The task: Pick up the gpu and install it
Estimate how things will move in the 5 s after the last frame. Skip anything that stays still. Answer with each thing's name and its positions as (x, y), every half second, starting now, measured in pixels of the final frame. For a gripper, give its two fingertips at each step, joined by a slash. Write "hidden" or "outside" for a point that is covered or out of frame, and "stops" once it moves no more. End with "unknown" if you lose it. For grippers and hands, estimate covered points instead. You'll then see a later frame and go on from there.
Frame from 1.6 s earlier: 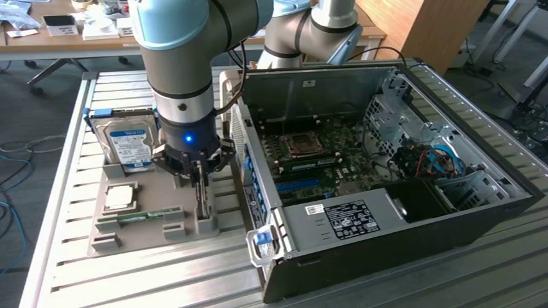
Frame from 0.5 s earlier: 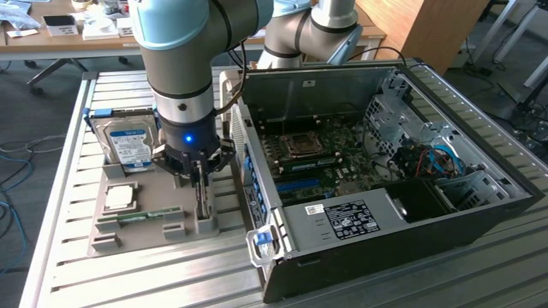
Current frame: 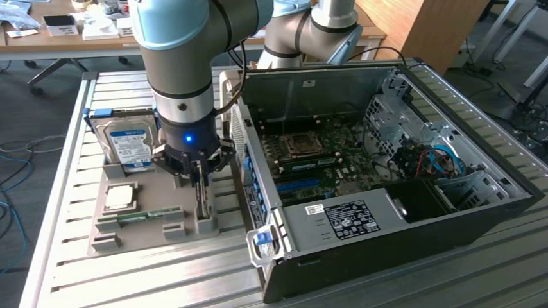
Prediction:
graphics card: (200, 183) (200, 182) (200, 181) (200, 179) (199, 176) (198, 173) (198, 171) (197, 167) (196, 162) (195, 157) (195, 152)
gripper: (206, 182)/(197, 183) (206, 181)/(196, 182) (206, 180)/(196, 181) (206, 178)/(196, 179) (205, 175)/(195, 176) (205, 172)/(195, 173) (204, 168)/(194, 169) (204, 164)/(193, 165) (203, 159)/(192, 160) (202, 154)/(192, 155) (202, 149)/(191, 150)

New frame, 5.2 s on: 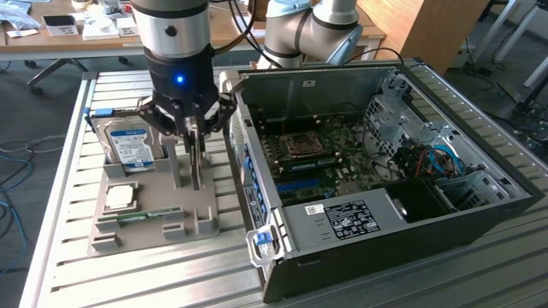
graphics card: (194, 150) (193, 143) (193, 137) (192, 131) (191, 124) (190, 117) (189, 111) (188, 107) (188, 105) stops
gripper: (201, 147)/(190, 148) (201, 141)/(189, 142) (200, 135)/(188, 136) (199, 129)/(187, 130) (198, 122)/(186, 123) (197, 115)/(184, 116) (196, 109)/(184, 110) (196, 108)/(183, 109) (196, 104)/(183, 105) stops

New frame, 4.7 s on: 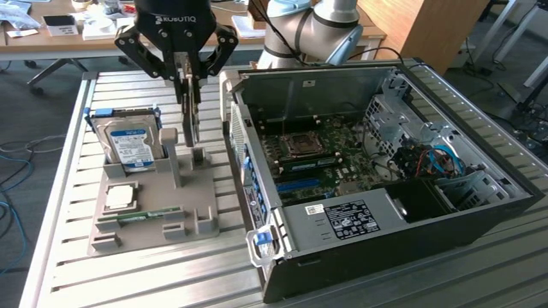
graphics card: (188, 101) (188, 101) (190, 100) (199, 100) (210, 99) (223, 98) (236, 97) (249, 96) (262, 95) (276, 94) (288, 93)
gripper: (195, 101)/(182, 102) (195, 101)/(182, 102) (199, 101)/(186, 102) (206, 100)/(194, 101) (217, 99)/(204, 99) (230, 97)/(217, 98) (242, 96)/(230, 96) (255, 94)/(243, 95) (269, 92)/(257, 93) (282, 91)/(271, 91) (296, 89)/(284, 90)

